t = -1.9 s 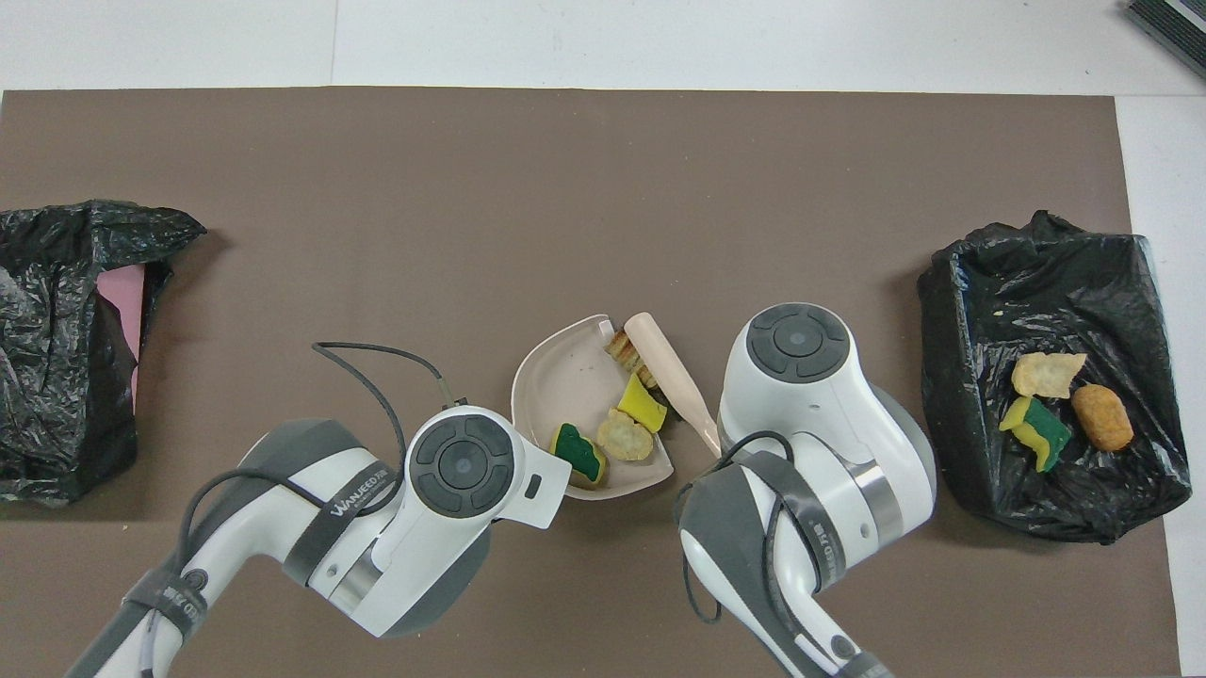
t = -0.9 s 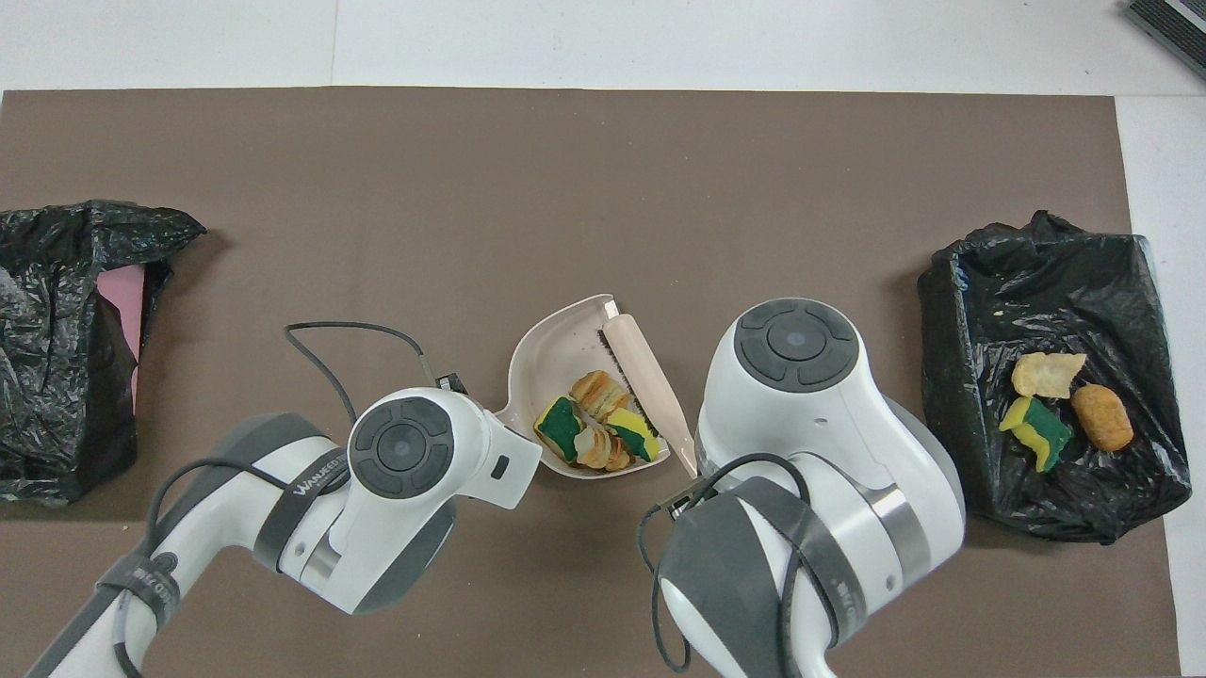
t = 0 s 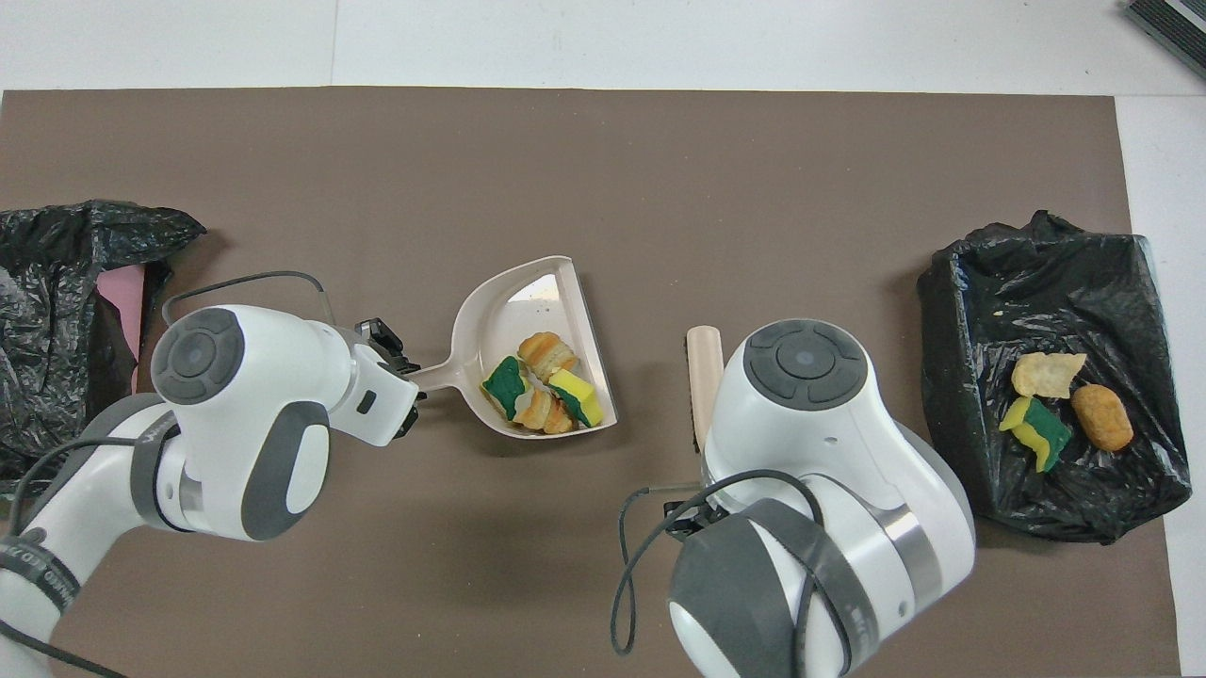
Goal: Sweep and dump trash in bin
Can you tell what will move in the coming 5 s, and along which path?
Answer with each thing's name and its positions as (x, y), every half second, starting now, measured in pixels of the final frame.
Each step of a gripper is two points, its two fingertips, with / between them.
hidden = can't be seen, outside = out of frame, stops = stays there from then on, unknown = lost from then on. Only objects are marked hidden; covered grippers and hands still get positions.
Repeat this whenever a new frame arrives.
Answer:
beige dustpan: (520, 350) (446, 311) (359, 294) (247, 272) (153, 263) (124, 262) (56, 282) hidden hidden hidden hidden
beige hand brush: (710, 428) (628, 534) (603, 573) stops
yellow and green sponge: (505, 386) (430, 347) (348, 329) (238, 308) (146, 296) (116, 296) hidden hidden hidden (19, 367) (2, 328)
yellow and green sponge: (575, 395) (496, 364) (407, 357) (299, 339) (208, 330) (180, 330) (78, 353) hidden hidden hidden (45, 397)
striped bread roll: (546, 354) (474, 317) (390, 300) (282, 279) (191, 269) (163, 269) (62, 292) hidden hidden (3, 346) (2, 360)
pale bread piece: (539, 409) (455, 375) (363, 368) (253, 353) (159, 344) (129, 343) (45, 374) hidden hidden hidden (48, 325)
robot's left gripper: (403, 382)/(398, 358) (338, 361)/(334, 336) (278, 346)/(275, 320) (139, 335)/(135, 306) (36, 326)/(32, 297) (10, 324)/(6, 295) outside outside outside outside outside
robot's right gripper: (725, 563)/(701, 563) (646, 663)/(623, 665) outside outside (622, 626)/(576, 622) (742, 475)/(680, 461) (884, 369)/(806, 352) (1061, 347)/(958, 324) (1101, 358)/(991, 332) (1138, 366)/(1027, 338) (1174, 367)/(1058, 337)

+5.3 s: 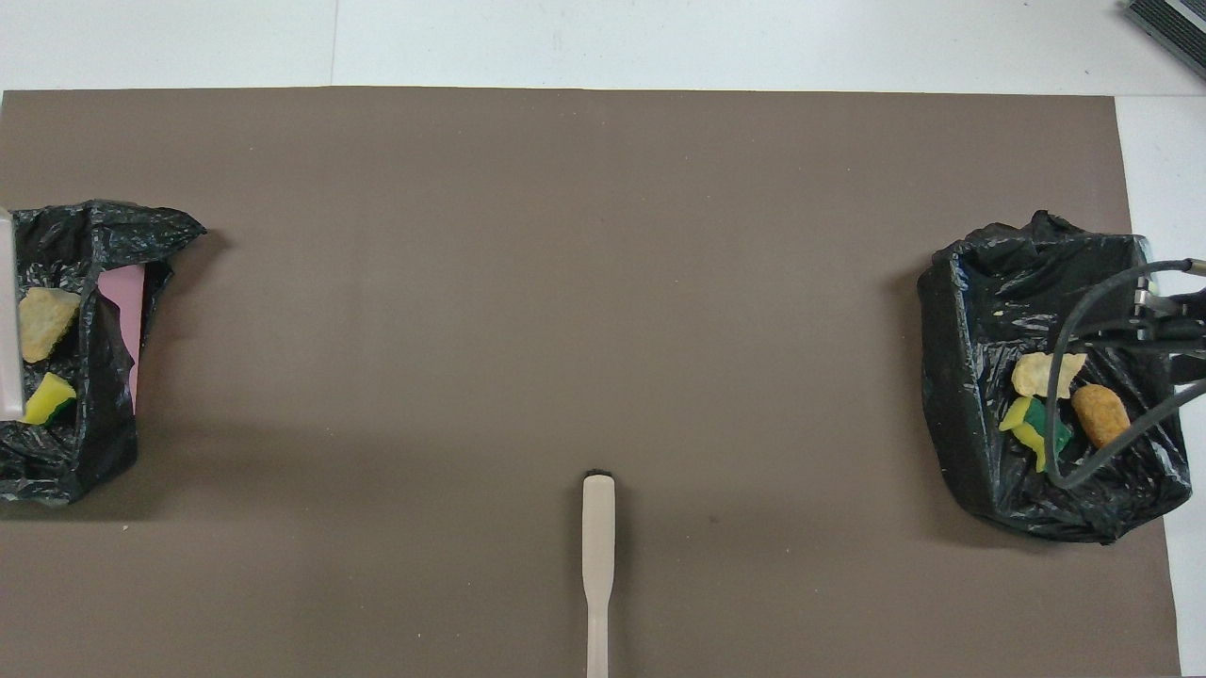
beige dustpan: (6, 316) (99, 266) (274, 260) (392, 268) (551, 285) (603, 299) stops
robot's left gripper: outside outside (187, 333)/(159, 315) (384, 351)/(353, 340) (542, 357)/(515, 352) (605, 362)/(578, 360) (573, 309)/(499, 314) (434, 244)/(354, 248) (275, 236)/(189, 232) (177, 265)/(84, 260) (112, 319)/(3, 312)
robot's right gripper: (1177, 372)/(1061, 343) (1189, 376)/(1071, 346) (1189, 371)/(1070, 342) (1179, 371)/(1059, 343) (1177, 370)/(1057, 343) (1180, 368)/(1060, 344) outside/(1086, 341) stops

